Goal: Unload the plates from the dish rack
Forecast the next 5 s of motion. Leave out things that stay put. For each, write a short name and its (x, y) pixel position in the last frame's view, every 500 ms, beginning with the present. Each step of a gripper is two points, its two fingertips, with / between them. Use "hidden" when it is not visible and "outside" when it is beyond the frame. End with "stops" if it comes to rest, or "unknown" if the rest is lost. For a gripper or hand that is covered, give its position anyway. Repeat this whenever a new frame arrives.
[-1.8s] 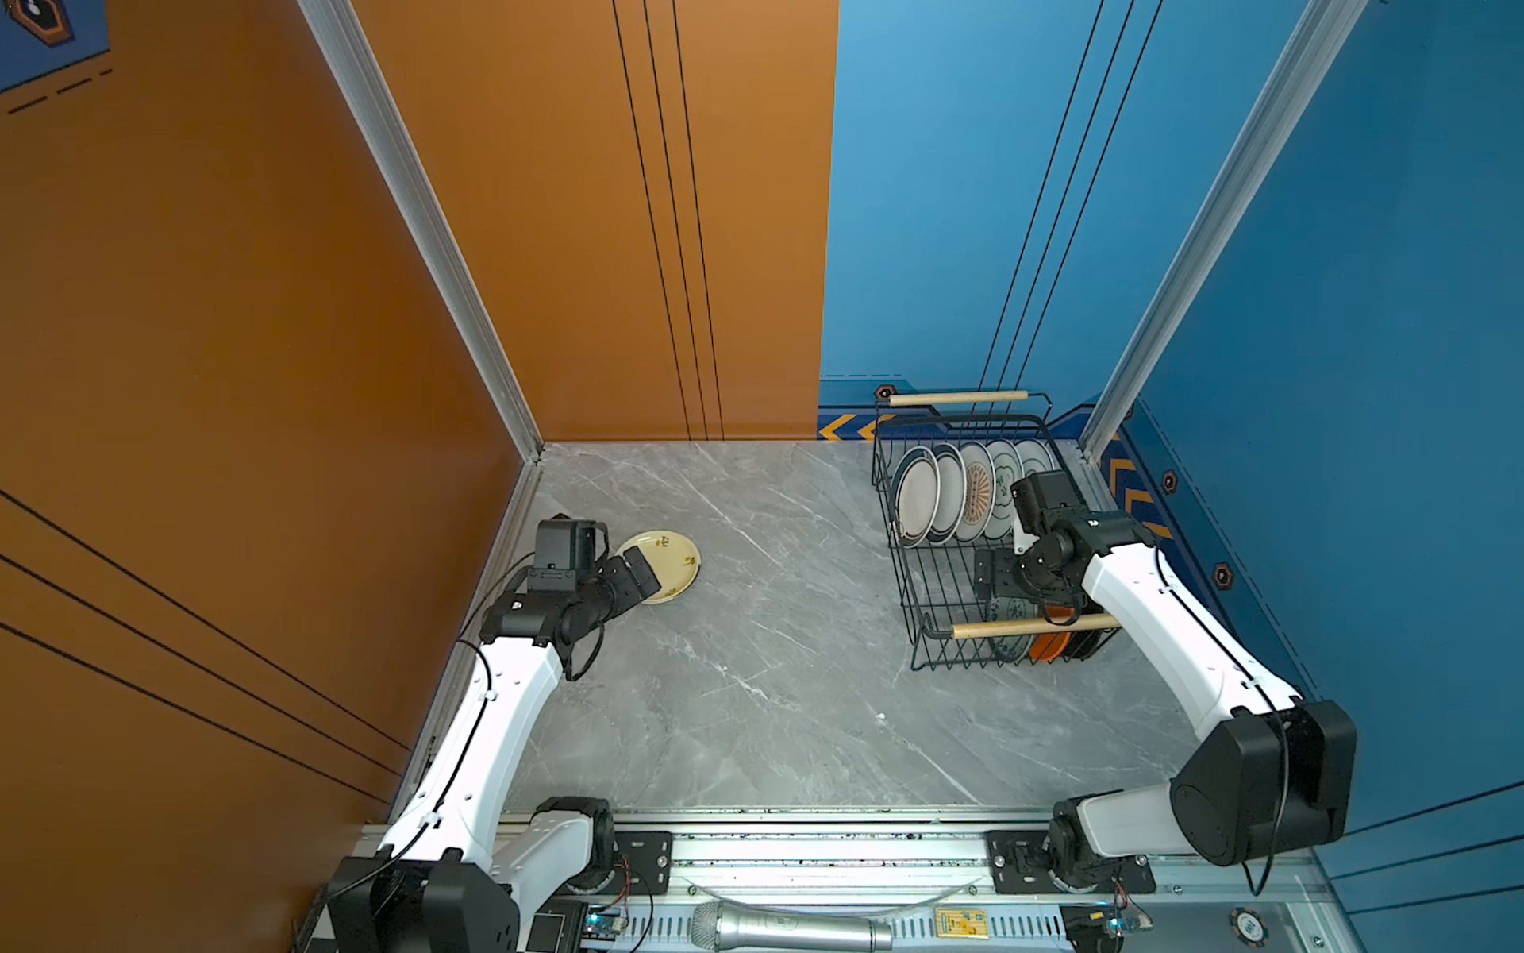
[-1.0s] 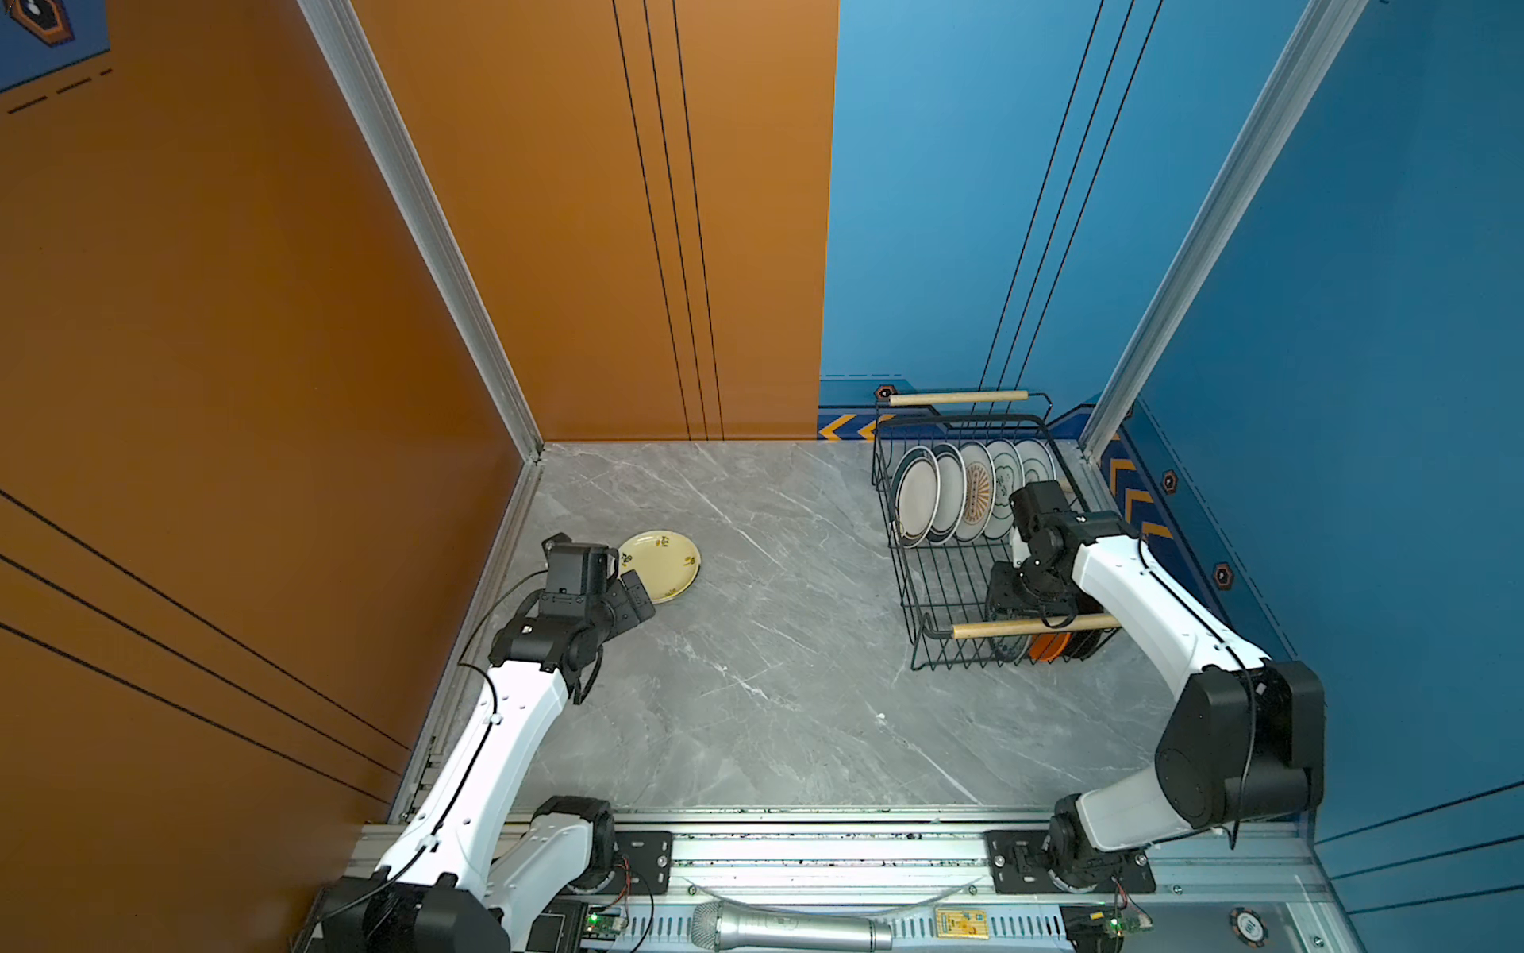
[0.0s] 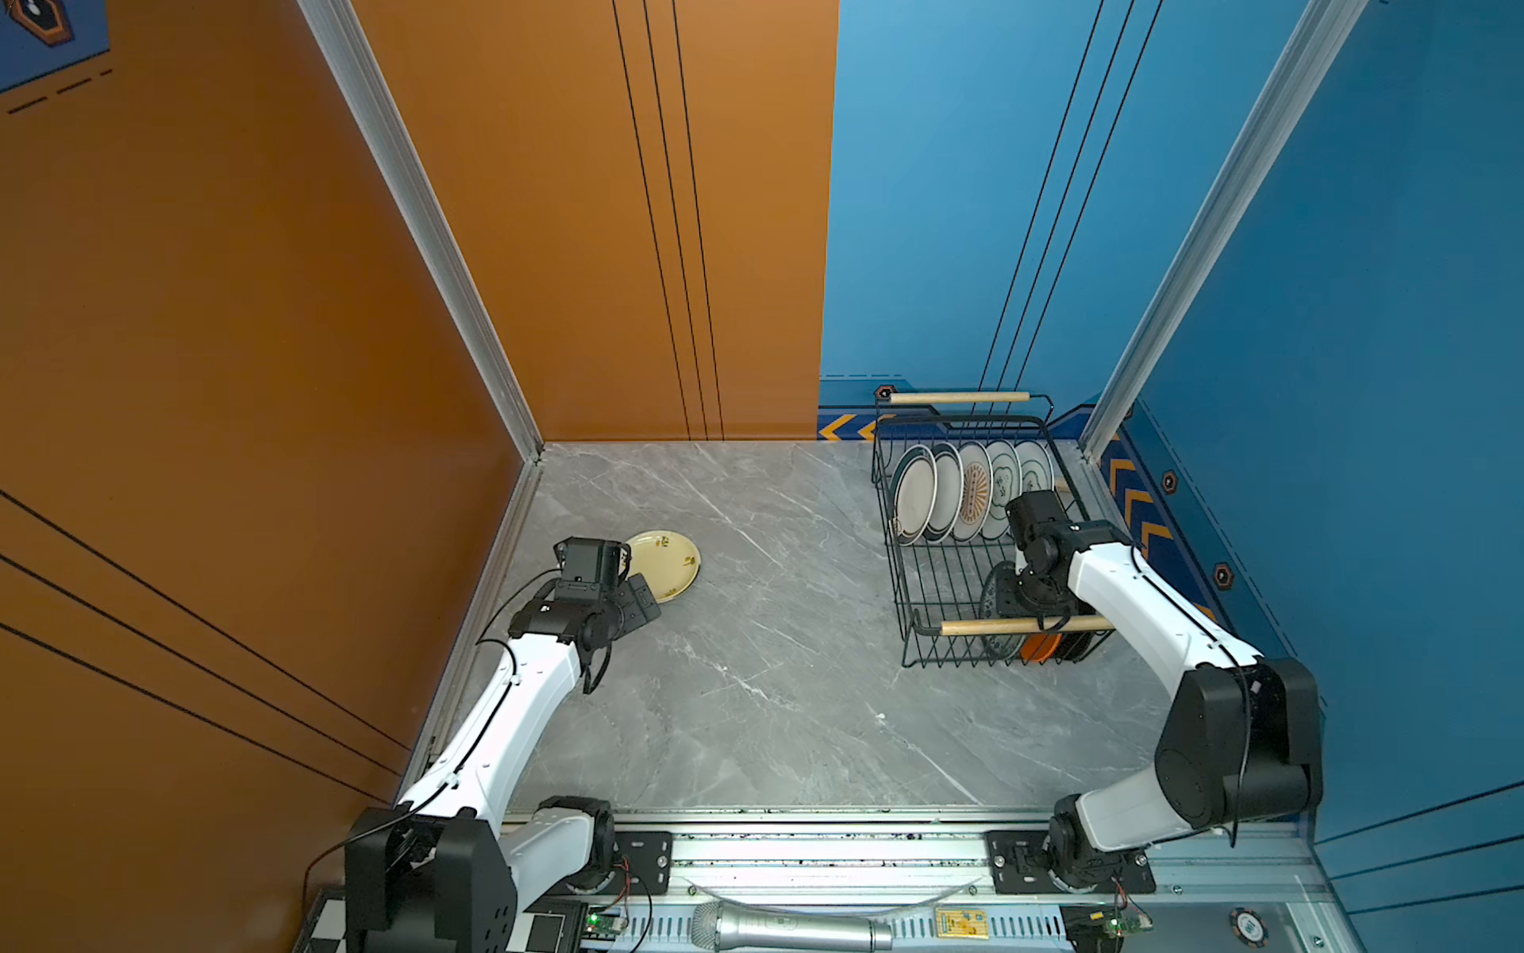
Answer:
blue-green patterned plate: (1002, 615) (1002, 583) (1025, 485) (954, 442) (855, 458) (783, 491) (759, 496) (743, 503) (646, 523) (632, 553) (631, 568)
robot's left gripper: (586, 630)/(643, 600) (593, 627)/(650, 598) (595, 603)/(654, 577) (622, 577)/(678, 555) (692, 529)/(734, 507) (729, 516)/(759, 496) (746, 508)/(754, 501) (732, 506)/(735, 503) (630, 540)/(634, 535) (612, 570)/(616, 566) (614, 581)/(618, 576)
robot's right gripper: (1018, 615)/(1023, 616) (1017, 597)/(1022, 597) (1041, 493)/(1048, 493) (962, 447)/(966, 450) (853, 472)/(855, 475) (789, 505)/(791, 508) (766, 509)/(768, 512) (755, 493)/(773, 518) (830, 496)/(894, 498) (996, 522)/(1074, 523) (1027, 548)/(1106, 551)

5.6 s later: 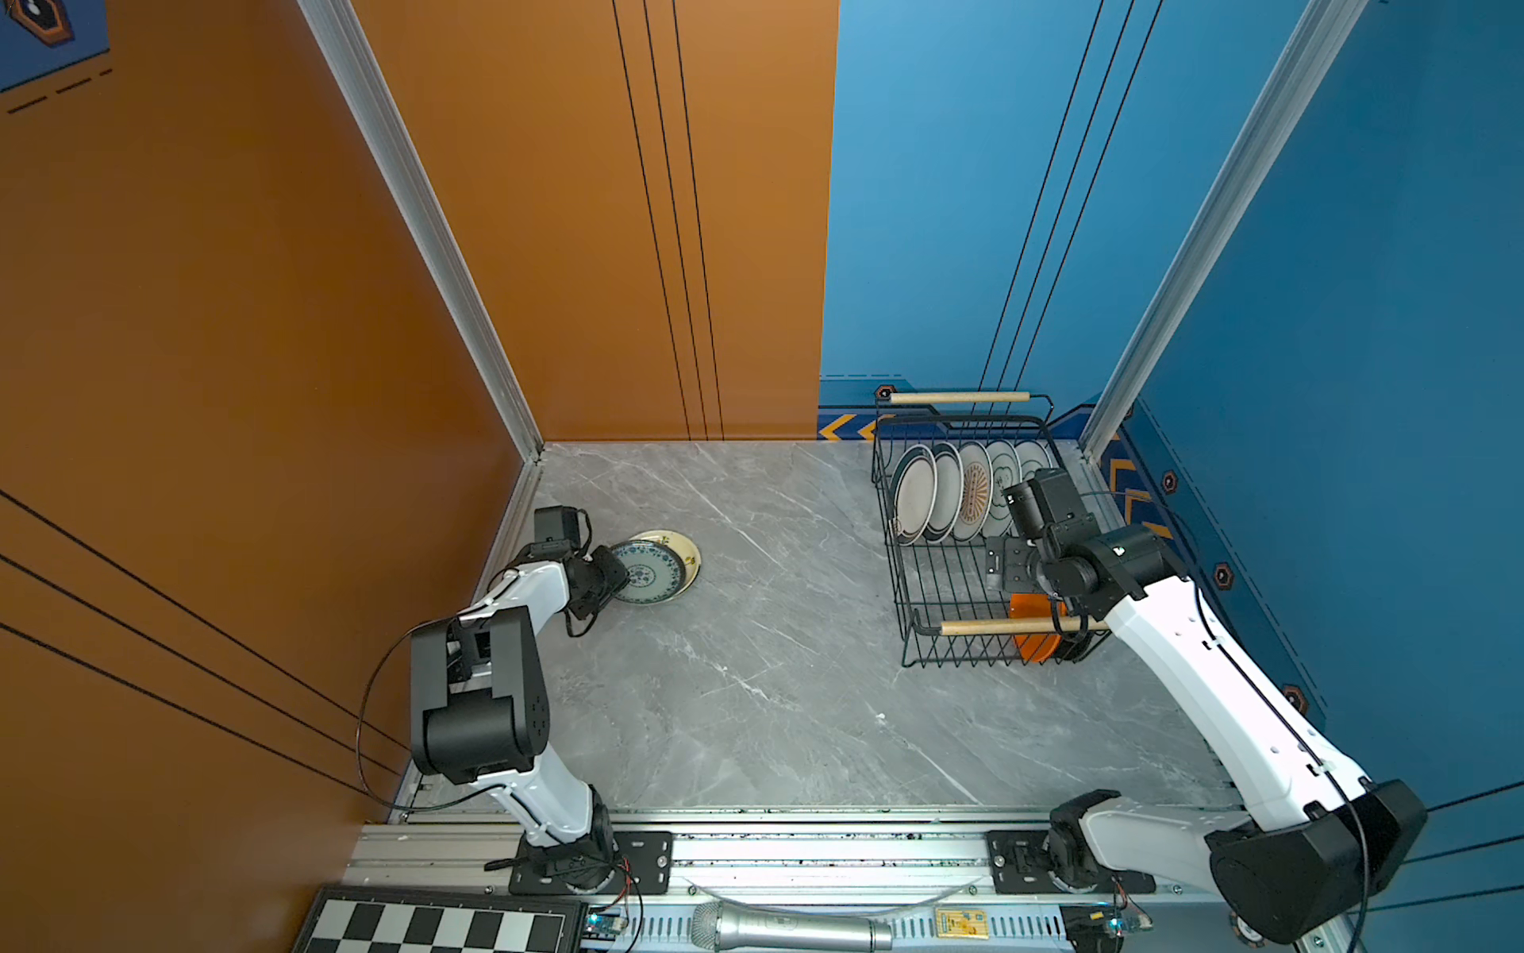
robot's left gripper: (612, 591)/(626, 577) (612, 584)/(632, 565) (617, 589)/(644, 569) (600, 592)/(636, 569) (597, 589)/(643, 557) (614, 588)/(661, 555) (620, 592)/(667, 561) (632, 586)/(679, 557) (646, 594)/(691, 563) (649, 593)/(695, 563) (640, 578)/(690, 550)
robot's right gripper: (1002, 562)/(1077, 565) (996, 568)/(1070, 570) (994, 573)/(1068, 575) (1007, 573)/(1079, 582) (1005, 582)/(1072, 597) (1006, 580)/(1065, 595) (1017, 592)/(1056, 602) (1024, 602)/(1051, 608) (1042, 607)/(1049, 608) (1039, 602)/(1044, 602) (1051, 542)/(1056, 541)

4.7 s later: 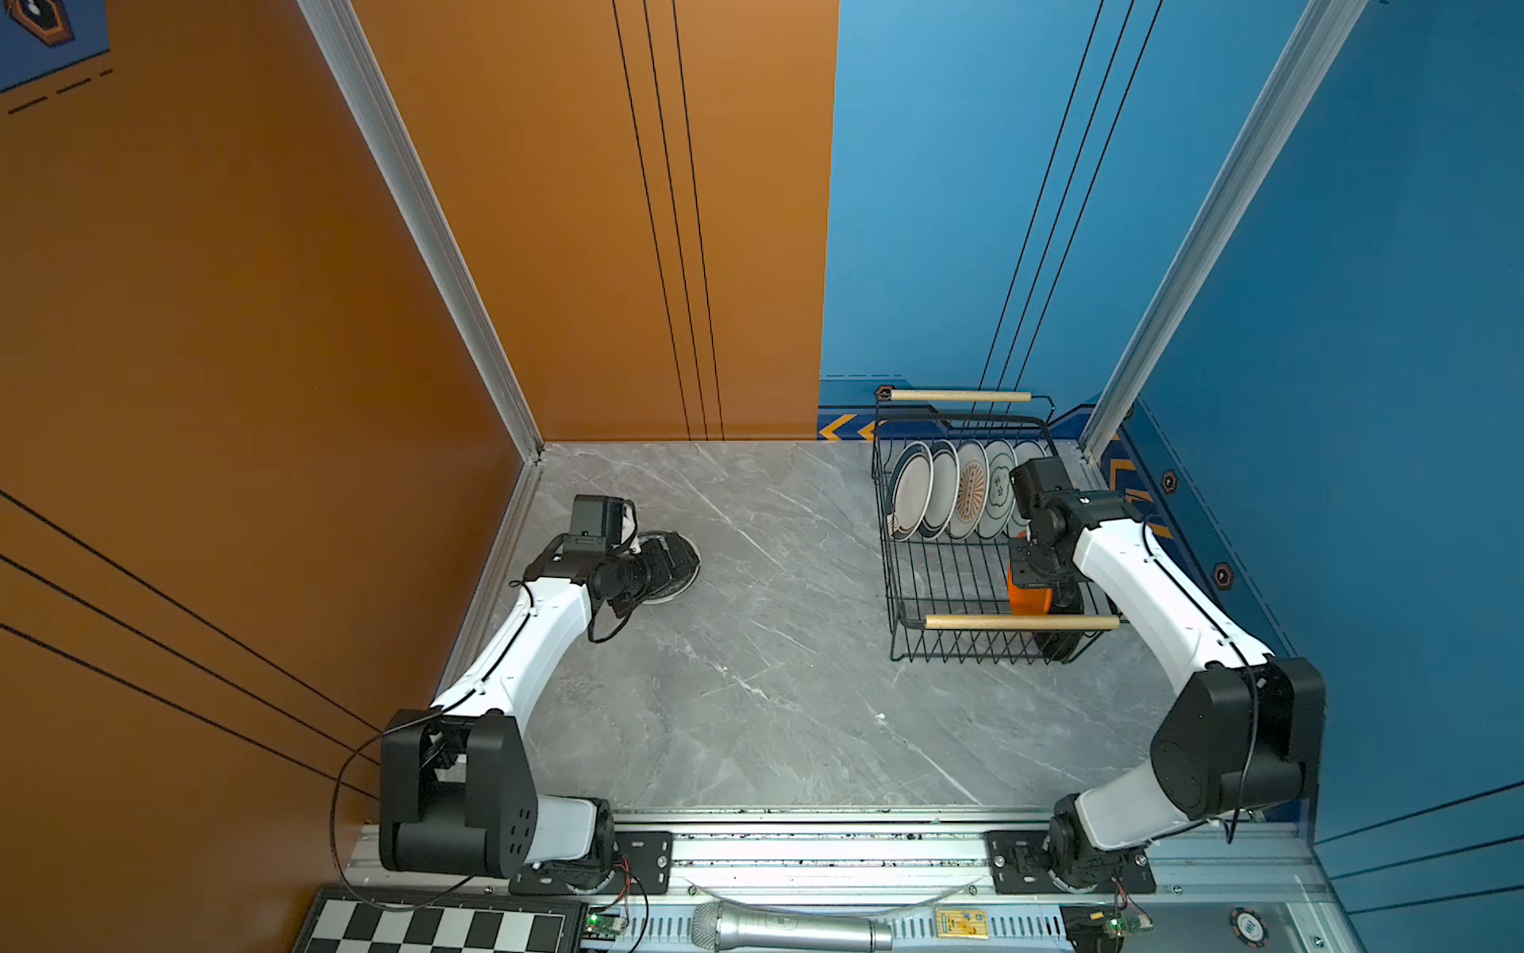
orange plate: (1029, 574) hidden (938, 457) (860, 480) (817, 496) (789, 500) (741, 502) (683, 518) (634, 551) (613, 568) (612, 569)
robot's left gripper: (651, 589)/(697, 560) (645, 577)/(697, 550) (669, 549)/(721, 529) (725, 536)/(772, 523) (762, 529)/(794, 516) (778, 515)/(784, 510) (757, 521)/(760, 519) (654, 528)/(656, 525) (604, 567)/(608, 563) stops
robot's right gripper: (1043, 575)/(1049, 575) (1046, 495)/(1052, 495) (943, 460)/(946, 462) (863, 494)/(865, 497) (821, 506)/(823, 510) (802, 512)/(804, 514) (791, 507)/(807, 531) (861, 497)/(911, 514) (966, 519)/(1037, 524) (1003, 537)/(1077, 544) (1003, 549)/(1076, 556)

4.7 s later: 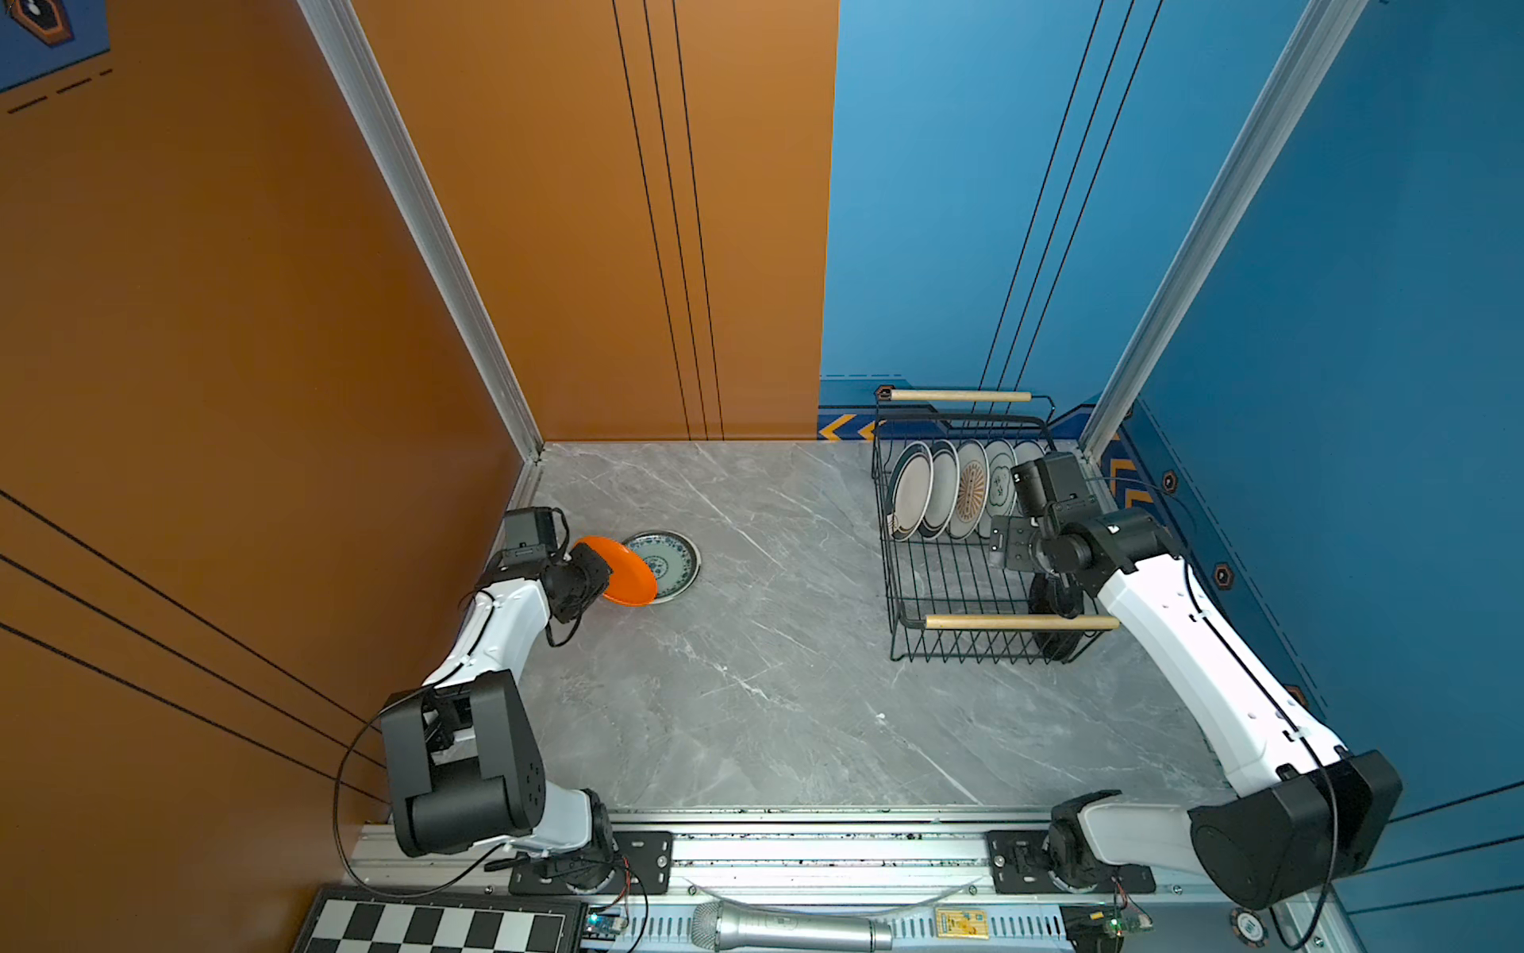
orange plate: (612, 569) (612, 569) (628, 572) (653, 563) stops
black plate: (1055, 612) (1055, 612) (1055, 612) (1055, 612) (1055, 612) (1055, 612) (1055, 612) (1055, 612) (1055, 612) (1053, 602) (1054, 579)
robot's left gripper: (602, 581)/(605, 577) (602, 580)/(605, 576) (603, 587)/(612, 577) (601, 584)/(619, 566) (597, 566)/(626, 542) (645, 549)/(690, 528) (660, 554)/(705, 537) (660, 554)/(704, 535) (655, 555)/(699, 535) (657, 557)/(701, 535) (670, 562)/(717, 541)
robot's right gripper: (1006, 543)/(1080, 550) (1002, 552)/(1075, 558) (1003, 555)/(1077, 560) (1001, 556)/(1074, 562) (1026, 563)/(1098, 575) (1028, 579)/(1098, 593) (1037, 595)/(1084, 603) (1051, 600)/(1076, 604) (1057, 606)/(1073, 608) (1062, 609)/(1068, 609) (1068, 582)/(1073, 582)

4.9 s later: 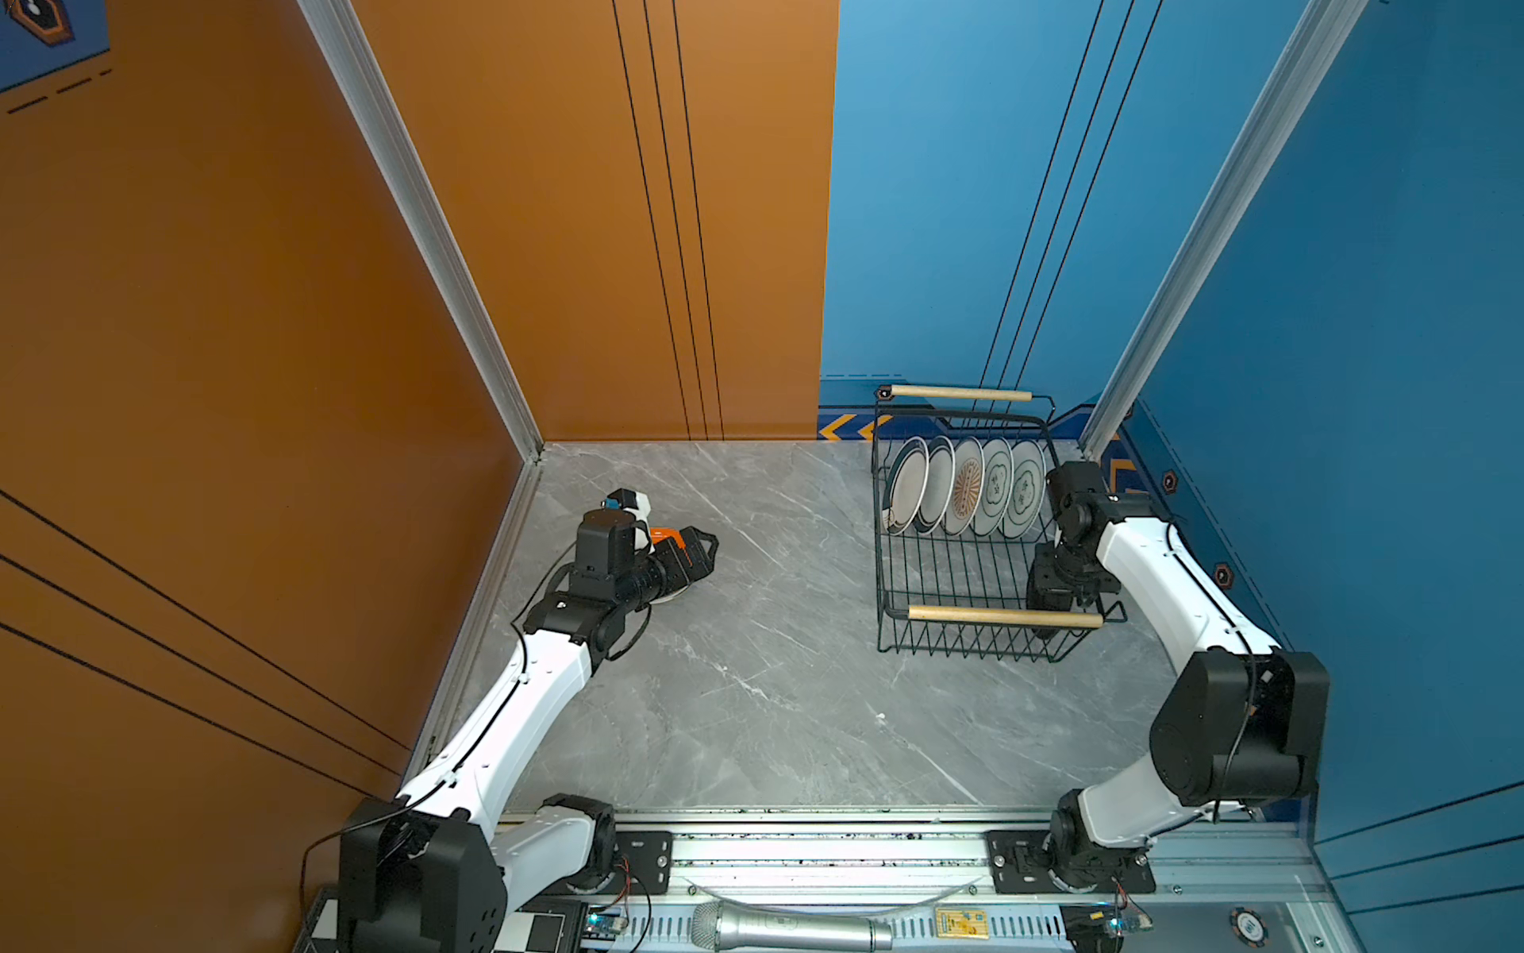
black plate: (1050, 591) (1076, 500) (1051, 455) (980, 454) (901, 461) (835, 468) (816, 475) (798, 481) (781, 481) (698, 499) (630, 546)
robot's left gripper: (669, 563)/(716, 541) (653, 543)/(705, 530) (658, 539)/(709, 526) (671, 539)/(720, 526) (708, 528)/(753, 519) (755, 516)/(791, 505) (773, 507)/(794, 498) (781, 500)/(787, 496) (775, 498)/(777, 497) (680, 515)/(682, 513) (612, 569)/(616, 565)
robot's right gripper: (1065, 589)/(1070, 590) (1103, 505)/(1110, 506) (1072, 473)/(1077, 475) (1014, 463)/(1016, 466) (921, 458)/(922, 462) (847, 481)/(848, 484) (817, 495)/(818, 498) (809, 493)/(809, 496) (799, 486)/(807, 503) (821, 482)/(854, 508) (925, 514)/(990, 519)

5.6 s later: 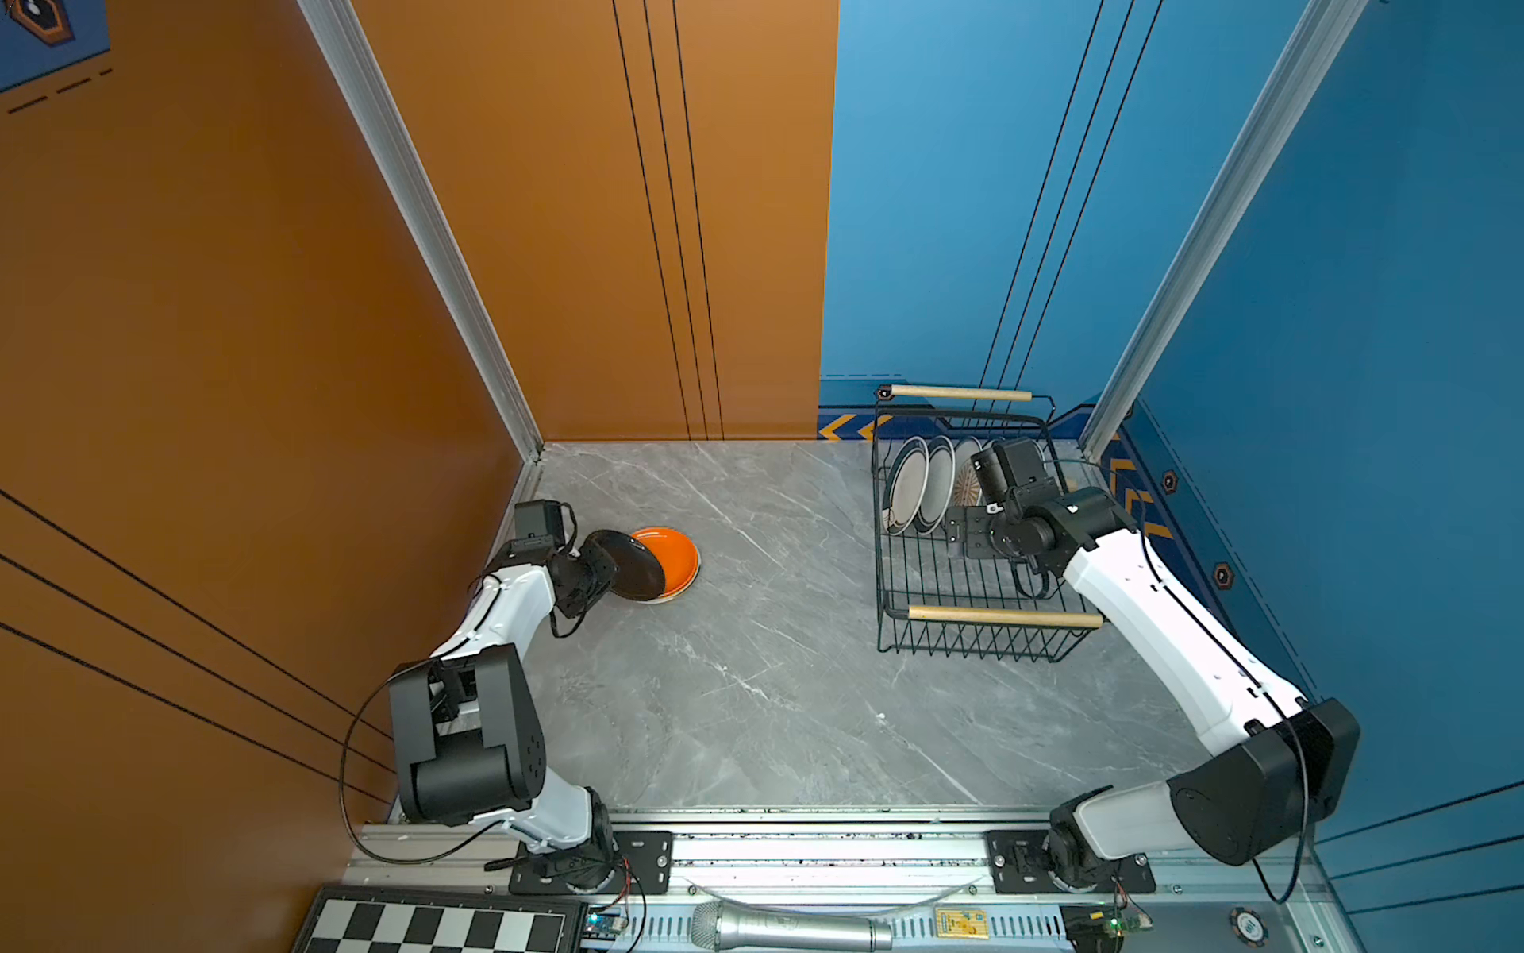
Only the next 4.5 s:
black plate: (621, 565) (631, 565) (652, 560) stops
robot's left gripper: (610, 581)/(613, 578) (607, 589)/(617, 579) (610, 588)/(625, 573) (612, 586)/(639, 563) (589, 576)/(625, 548) (589, 590)/(632, 550) (595, 591)/(636, 551) stops
robot's right gripper: (959, 534)/(1028, 534) (958, 539)/(1027, 538) (958, 543)/(1026, 542) (956, 551)/(1024, 548) (947, 509)/(1008, 516) (902, 469)/(944, 475) (900, 470)/(933, 474) (899, 475)/(928, 478) (904, 482)/(921, 484) (914, 481)/(920, 481)

